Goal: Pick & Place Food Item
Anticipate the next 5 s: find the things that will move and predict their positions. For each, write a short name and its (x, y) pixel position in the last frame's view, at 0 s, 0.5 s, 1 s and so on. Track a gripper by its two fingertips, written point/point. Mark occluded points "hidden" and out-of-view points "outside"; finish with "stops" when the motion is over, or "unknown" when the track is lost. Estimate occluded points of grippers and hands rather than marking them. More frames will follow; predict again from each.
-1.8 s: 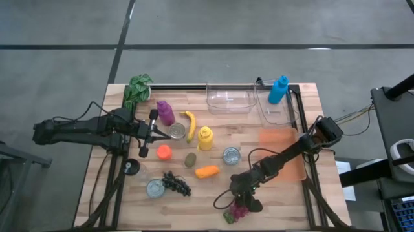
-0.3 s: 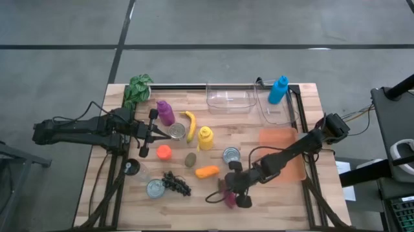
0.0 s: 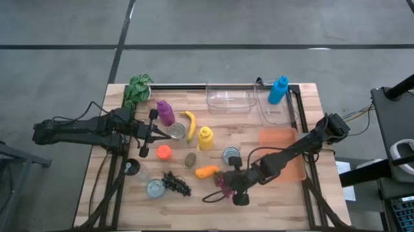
purple grape bunch: (224, 186) (221, 181) (221, 178) (222, 170) (226, 145) (233, 117) (238, 102) (244, 86) (245, 82) (245, 88) (246, 93)
robot's right gripper: (225, 184)/(225, 184) (224, 181)/(224, 181) (223, 180)/(223, 180) (227, 167)/(227, 167) (229, 142)/(229, 141) (233, 108)/(233, 108) (242, 87)/(242, 87) (242, 78)/(242, 78) (239, 80)/(239, 80) (241, 85)/(241, 85) (245, 92)/(245, 92)

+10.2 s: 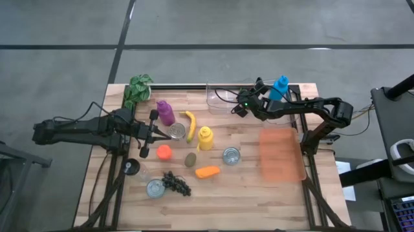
robot's right gripper: (243, 94)/(247, 91) (243, 94)/(246, 91) (244, 94)/(246, 91) (243, 90)/(245, 88) (235, 98)/(237, 96) (229, 121)/(229, 120) (227, 134)/(227, 134) (227, 140)/(227, 139) (226, 145)/(226, 145) (226, 145)/(226, 145) (232, 149)/(232, 149)

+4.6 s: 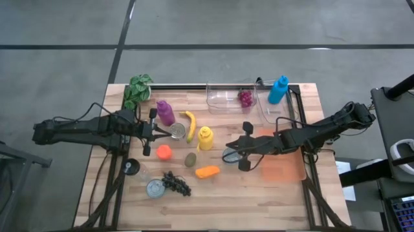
robot's right gripper: (226, 145)/(226, 145) (232, 149)/(232, 149) (233, 156)/(233, 156) (236, 155)/(236, 155) (237, 149)/(237, 148) (237, 151)/(237, 151) (237, 150)/(237, 150) (238, 150)/(238, 150) stops

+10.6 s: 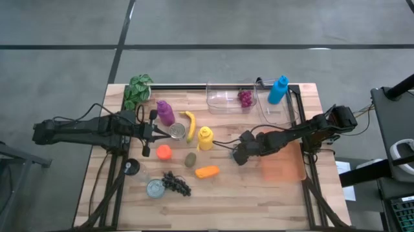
robot's right gripper: (242, 149)/(243, 149) (244, 148)/(244, 148) (245, 148)/(245, 148) (245, 149)/(245, 148) (247, 150)/(247, 150) (247, 150)/(247, 150) (247, 150)/(247, 150) (247, 150)/(247, 150) (249, 146)/(249, 146) (251, 142)/(251, 142) (253, 143)/(253, 142)

